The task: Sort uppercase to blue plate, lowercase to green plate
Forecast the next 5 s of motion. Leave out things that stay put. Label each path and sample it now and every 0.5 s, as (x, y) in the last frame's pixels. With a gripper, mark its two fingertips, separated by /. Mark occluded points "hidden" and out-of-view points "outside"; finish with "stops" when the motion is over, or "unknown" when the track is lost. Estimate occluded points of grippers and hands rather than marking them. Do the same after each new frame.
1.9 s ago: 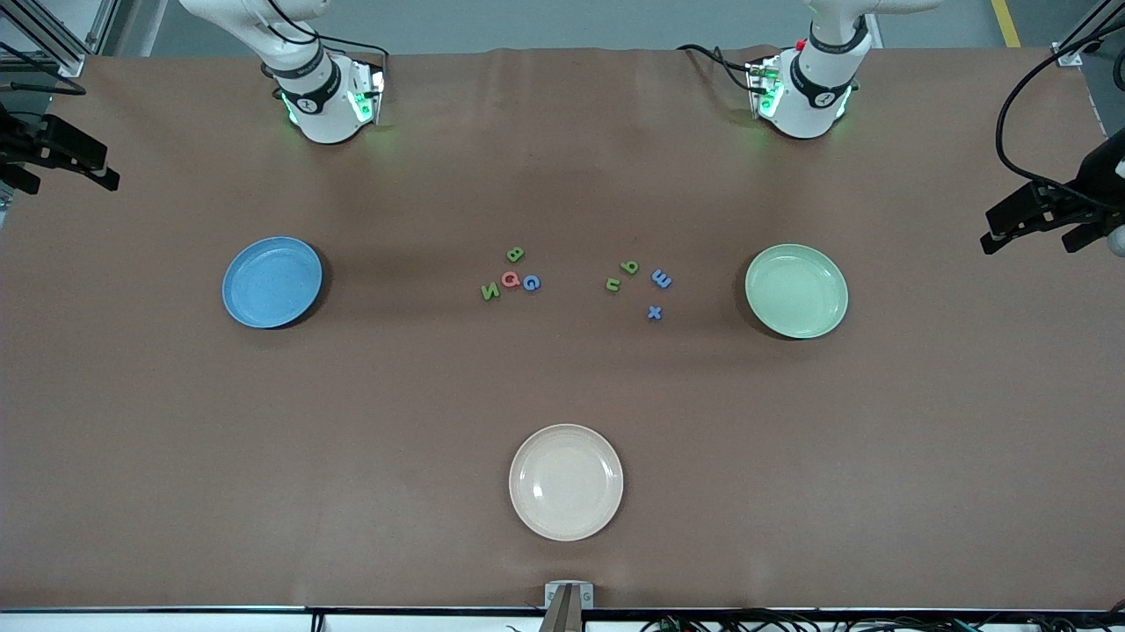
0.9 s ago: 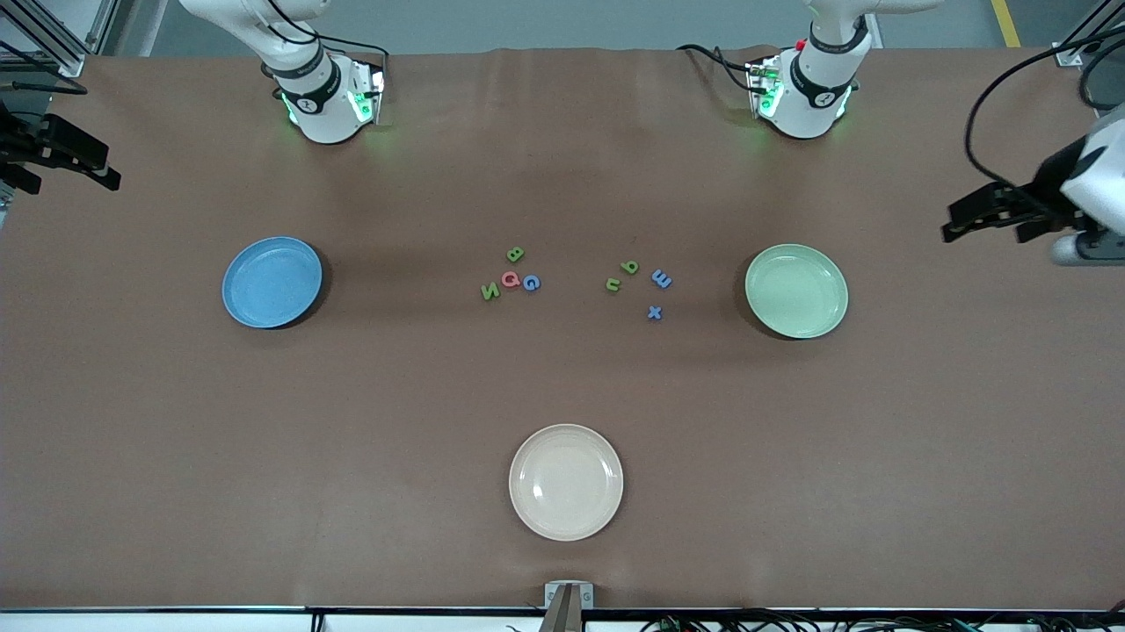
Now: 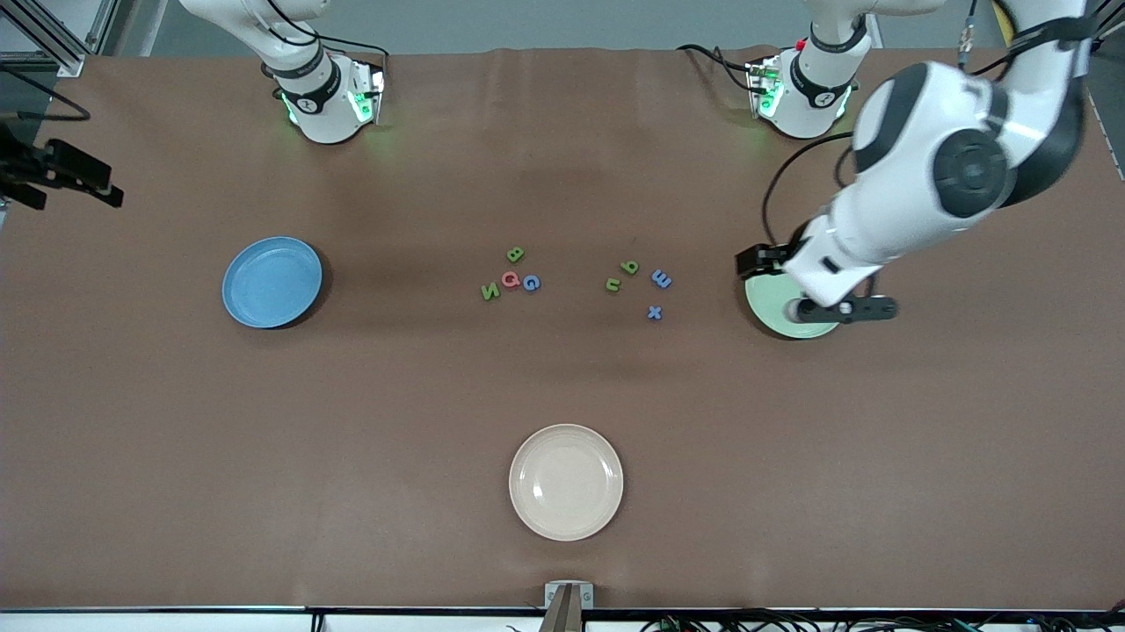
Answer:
robot's left gripper: (741, 275)/(798, 273) (653, 296)/(705, 293) (636, 303)/(682, 301) (634, 299)/(668, 298) (639, 302)/(669, 301) (638, 308)/(664, 307) (642, 310)/(662, 309) (646, 312)/(658, 312) (659, 313)/(671, 311) (719, 296)/(731, 295) (776, 284)/(789, 284)
robot's right gripper: (49, 204)/(120, 202) (87, 246)/(151, 246) (129, 264)/(188, 262) (247, 290)/(304, 289) (363, 313)/(415, 310) (426, 328)/(474, 325) (453, 317)/(495, 312) (455, 310)/(493, 305) (460, 307)/(499, 300) stops

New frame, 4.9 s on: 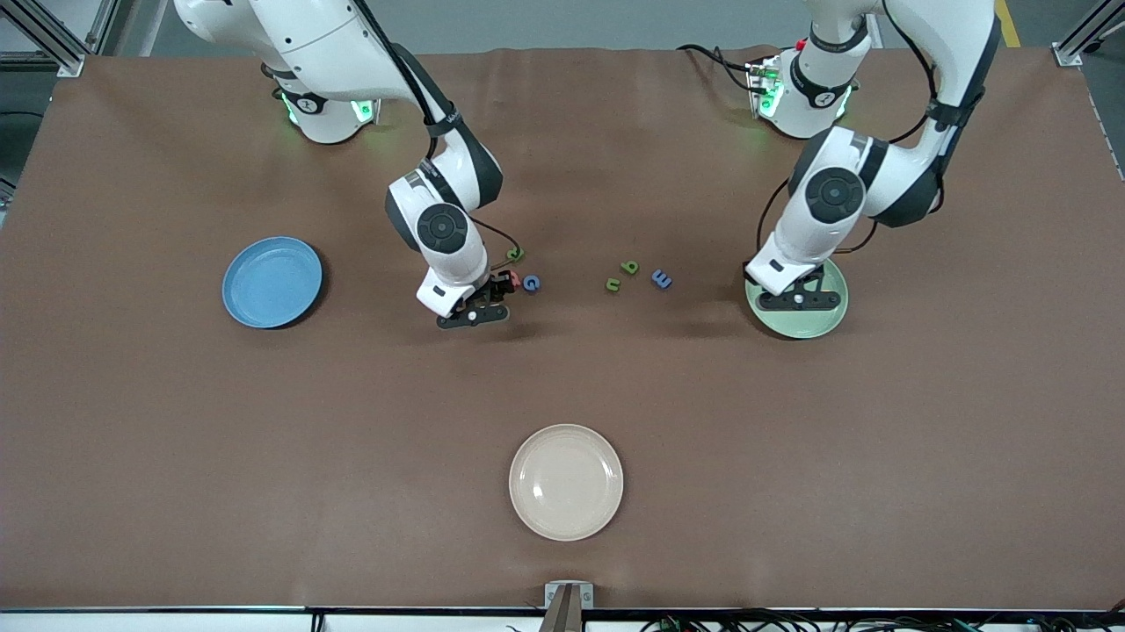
robot's left gripper: (764, 288)/(777, 288) (777, 278)/(790, 278) (775, 273)/(787, 273) (768, 272)/(794, 272) (742, 271)/(788, 274) (692, 272)/(738, 268) (649, 275)/(691, 264) (640, 288)/(673, 263) (641, 289)/(669, 259) (646, 289)/(670, 264) (647, 288)/(663, 272)
robot's right gripper: (462, 302)/(500, 296) (464, 300)/(502, 294) (463, 299)/(501, 292) (469, 298)/(497, 293) (475, 298)/(492, 294) (431, 295)/(446, 291) (325, 303)/(340, 296) (271, 290)/(285, 283) (250, 279)/(269, 269) (237, 281)/(279, 265) (250, 281)/(299, 271)

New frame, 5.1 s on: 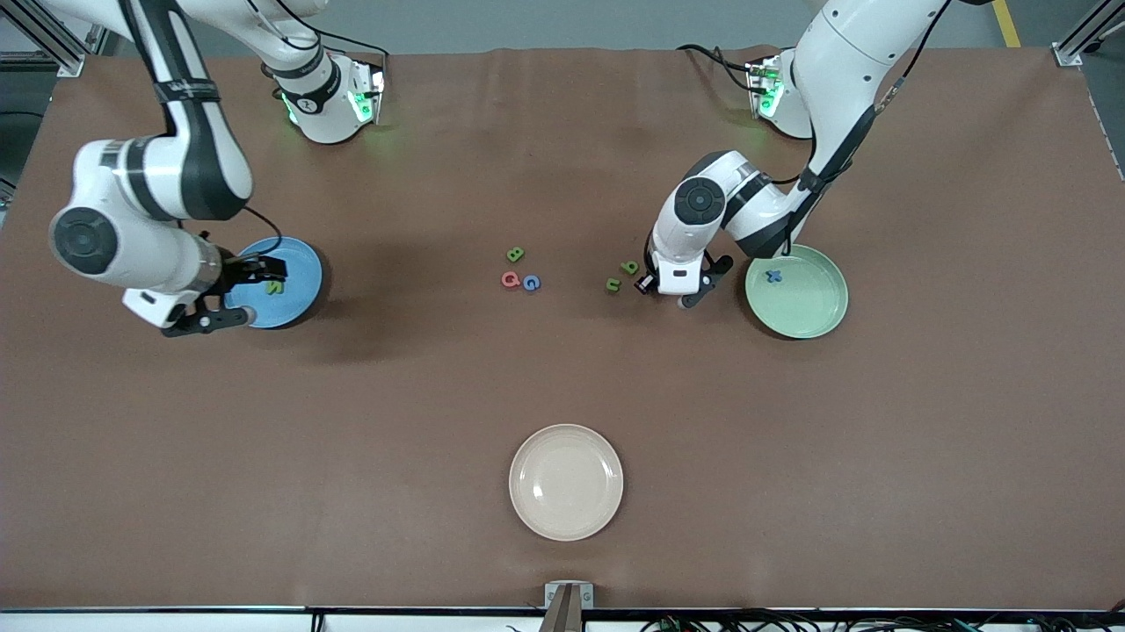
robot's left gripper: (648, 288)/(660, 275) (654, 291)/(662, 282) (686, 291)/(696, 282) (749, 279)/(762, 274) (787, 276)/(801, 274) (804, 274)/(818, 273) (776, 273)/(819, 275) (699, 271)/(746, 280) (620, 254)/(666, 262) (595, 271)/(640, 274) (599, 283)/(636, 287)
robot's right gripper: (232, 286)/(282, 276) (197, 296)/(249, 281) (259, 283)/(314, 284) (320, 259)/(371, 278) (412, 228)/(451, 261) (475, 218)/(508, 247) (492, 238)/(524, 263) (499, 236)/(530, 259) (498, 236)/(528, 258) (501, 243)/(524, 260) (510, 251)/(520, 258)

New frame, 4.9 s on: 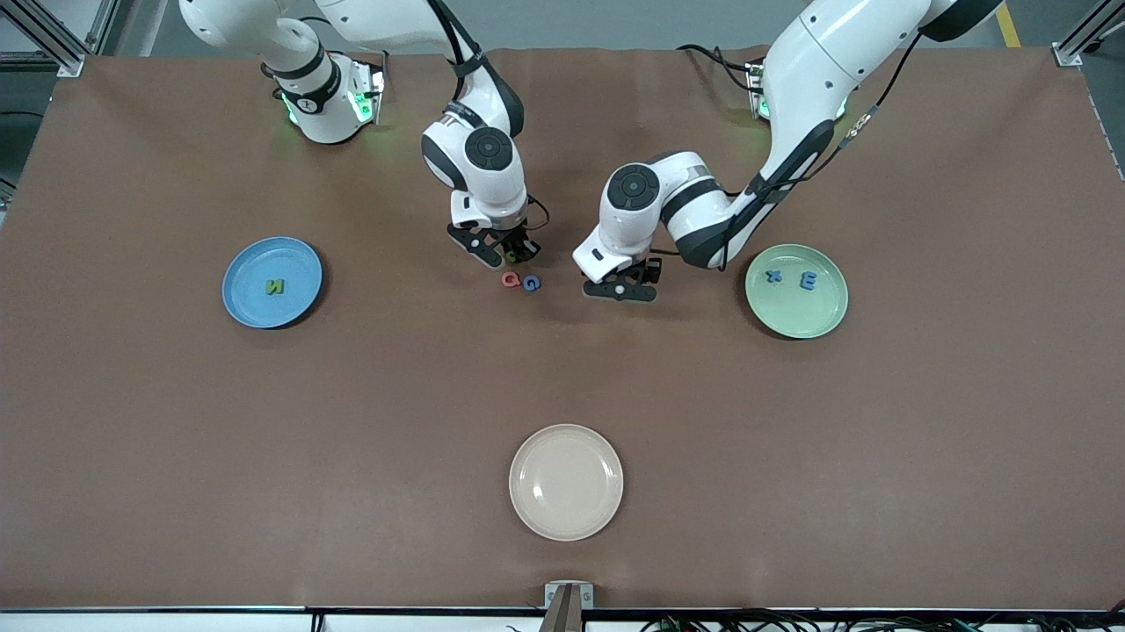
green letter B: (515, 255) hidden hidden hidden hidden hidden hidden hidden hidden (287, 269) (287, 269)
robot's left gripper: (597, 280)/(637, 284) (602, 285)/(631, 288) (600, 286)/(628, 289) (604, 286)/(623, 289) (607, 287)/(619, 288) (628, 302)/(641, 303) (693, 282)/(706, 284) (753, 286)/(767, 289) (779, 296)/(793, 299) (775, 296)/(794, 300) (757, 292)/(800, 302)
robot's right gripper: (509, 250)/(520, 258) (500, 251)/(510, 259) (436, 244)/(448, 252) (343, 247)/(356, 253) (279, 259)/(292, 263) (262, 258)/(295, 269) (343, 244)/(382, 271) (404, 235)/(440, 264) (465, 243)/(490, 276) (495, 271)/(511, 308) (508, 258)/(523, 294)

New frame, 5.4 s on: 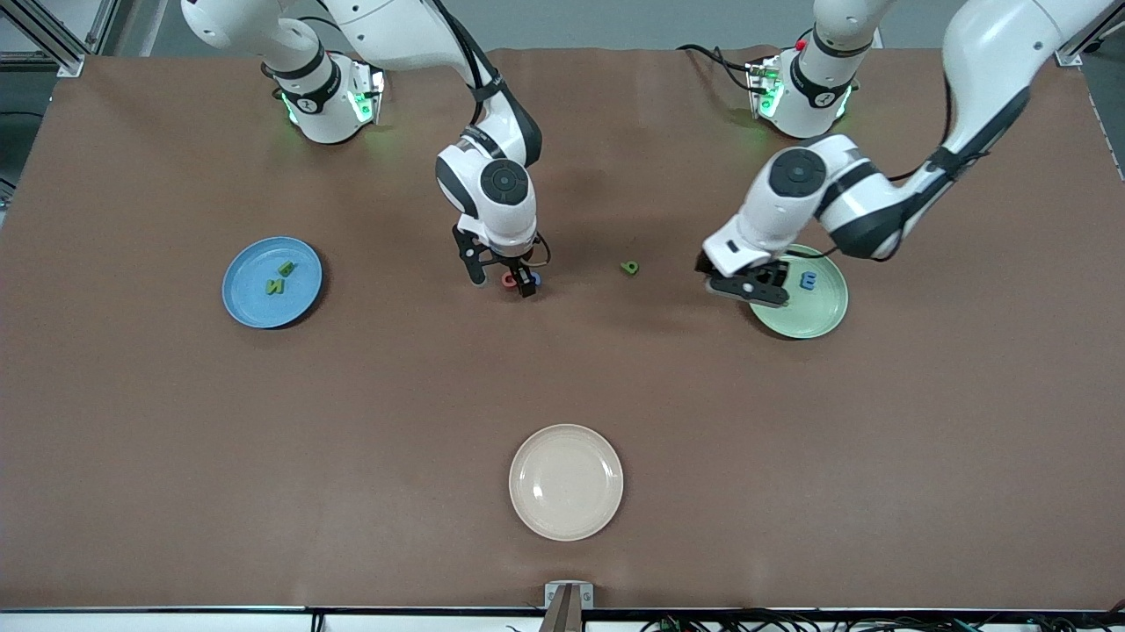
robot's left gripper: (710, 281)/(756, 291) (636, 262)/(680, 272) (615, 252)/(655, 265) (608, 261)/(641, 274) (608, 263)/(638, 275) (611, 263)/(637, 272) (614, 264)/(636, 272) (616, 265)/(633, 271) (622, 270)/(638, 276) (656, 277)/(674, 282) (732, 281)/(751, 286)
robot's right gripper: (509, 255)/(524, 289) (506, 255)/(521, 288) (504, 257)/(519, 289) (502, 262)/(514, 290) (503, 267)/(512, 288) (504, 270)/(511, 284) (496, 265)/(504, 280) (435, 255)/(446, 269) (366, 261)/(380, 271) (314, 267)/(331, 275) (276, 268)/(296, 275)

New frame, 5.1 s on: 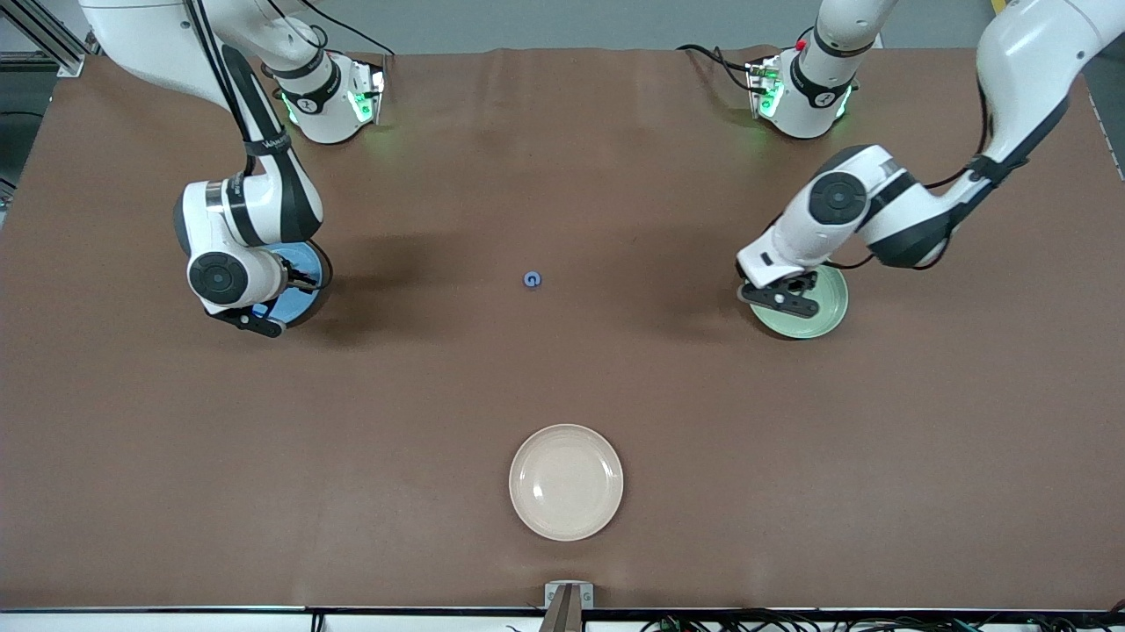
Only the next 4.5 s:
robot's left gripper: (754, 285)/(772, 290) (810, 298)/(830, 303) (812, 306)/(831, 311) (802, 311)/(821, 316) (796, 312)/(842, 323) (799, 314)/(845, 324) (797, 306)/(842, 317) (812, 291)/(859, 303) (838, 288)/(889, 297) (911, 285)/(974, 292)
robot's right gripper: (272, 267)/(300, 277) (295, 255)/(338, 279) (411, 234)/(445, 266) (488, 237)/(508, 277) (514, 256)/(527, 296) (522, 262)/(534, 299) (523, 268)/(533, 297) stops

